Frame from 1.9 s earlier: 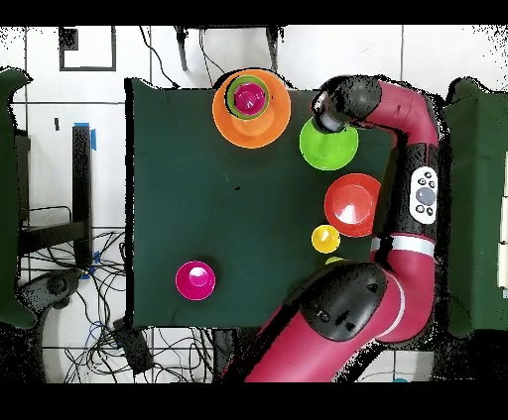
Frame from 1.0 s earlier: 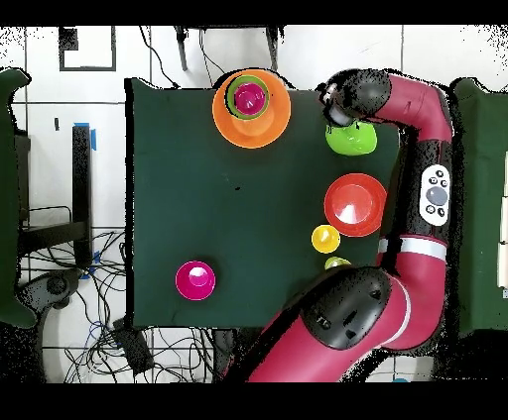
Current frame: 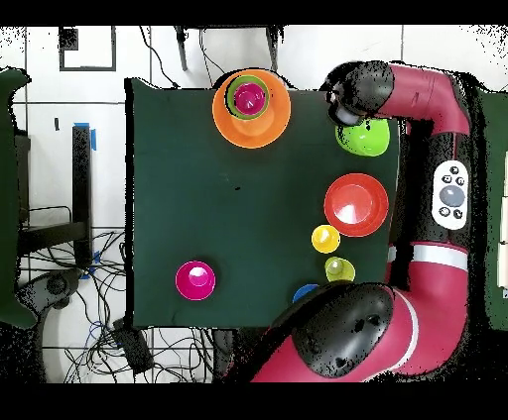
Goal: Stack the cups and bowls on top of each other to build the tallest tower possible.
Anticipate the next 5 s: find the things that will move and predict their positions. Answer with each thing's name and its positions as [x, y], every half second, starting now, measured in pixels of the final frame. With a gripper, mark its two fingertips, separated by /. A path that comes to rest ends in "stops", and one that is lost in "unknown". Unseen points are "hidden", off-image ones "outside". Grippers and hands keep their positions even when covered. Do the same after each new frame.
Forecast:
green bowl: [362, 132] [376, 115] [372, 87] [362, 78] [339, 94] [310, 95] [297, 86] [310, 78] [327, 79] [300, 88] [283, 99]
gripper: [349, 103]/[349, 103] [358, 86]/[358, 86] [352, 51]/[352, 51] [335, 58]/[335, 58] [311, 81]/[311, 81] [281, 84]/[281, 84] [258, 79]/[258, 79] [272, 71]/[272, 71] [288, 68]/[288, 68] [265, 74]/[265, 74] [250, 83]/[250, 83]

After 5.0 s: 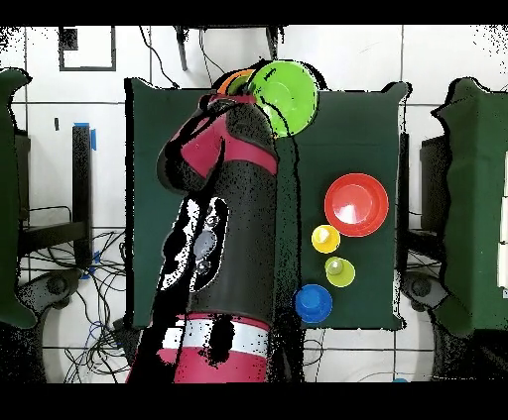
green bowl: [283, 99] [284, 106] [281, 107] [278, 105] [273, 106] [267, 101] [265, 97] [262, 97] [259, 99] [259, 103] [263, 107]
gripper: [250, 83]/[250, 83] [253, 92]/[253, 92] [248, 97]/[248, 97] [247, 95]/[247, 95] [244, 94]/[244, 94] [237, 82]/[237, 82] [235, 79]/[235, 79] [232, 80]/[232, 80] [229, 81]/[229, 81] [229, 86]/[229, 86] [232, 92]/[232, 92]

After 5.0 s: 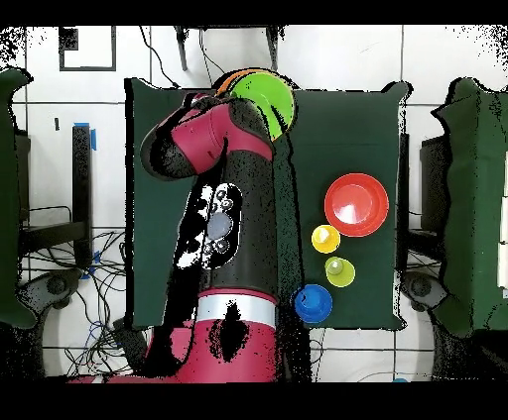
green bowl: [263, 107] [262, 106] [261, 106] [261, 114] [264, 148] [270, 175] [271, 181] stops
gripper: [232, 92]/[232, 92] [232, 89]/[232, 89] [231, 89]/[231, 89] [230, 88]/[233, 89] [221, 79]/[239, 83] [219, 76]/[237, 80] [219, 75]/[237, 79] [218, 71]/[236, 75] [219, 69]/[237, 73] [243, 81]/[261, 87] [273, 104]/[289, 114]

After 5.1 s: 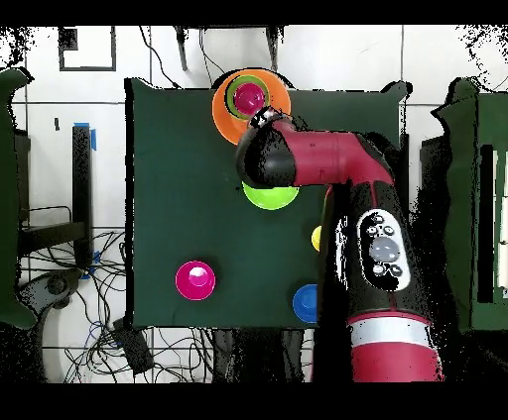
gripper: [278, 114]/[292, 124] [264, 144]/[277, 153] [248, 170]/[261, 179] [261, 187]/[274, 196] [295, 213]/[308, 224] [256, 217]/[270, 226] [199, 238]/[215, 243] [185, 256]/[201, 259] [197, 267]/[212, 271] [208, 279]/[222, 285] [221, 287]/[222, 287]

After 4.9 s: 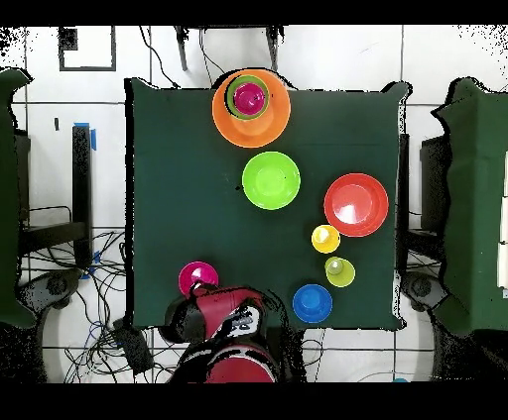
pink cup: [198, 281] [205, 282] [207, 284] [207, 284] [207, 284] [208, 284] [205, 283] [202, 271] [210, 254] [224, 225] [231, 157]
gripper: [219, 286]/[224, 288] [224, 288]/[224, 288] [227, 287]/[228, 287] [222, 284]/[235, 290] [223, 277]/[236, 284] [220, 271]/[232, 278] [219, 272]/[223, 275] [220, 274]/[220, 274] [226, 264]/[226, 264] [246, 221]/[246, 221] [255, 155]/[255, 155]

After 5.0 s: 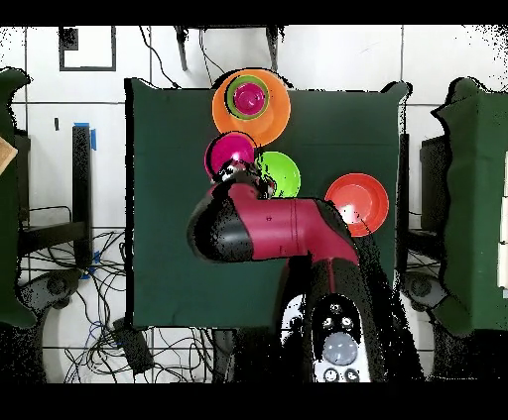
pink cup: [231, 157] [240, 101] [245, 81] [243, 84] [230, 98] [227, 94] [231, 86] [239, 86] [245, 88] [250, 85] [256, 80]
gripper: [254, 173]/[254, 173] [264, 112]/[264, 112] [269, 79]/[269, 79] [272, 80]/[272, 80] [253, 99]/[253, 99] [247, 95]/[247, 95] [255, 83]/[255, 83] [265, 81]/[265, 81] [270, 82]/[270, 82] [273, 81]/[273, 81] [280, 74]/[280, 74]

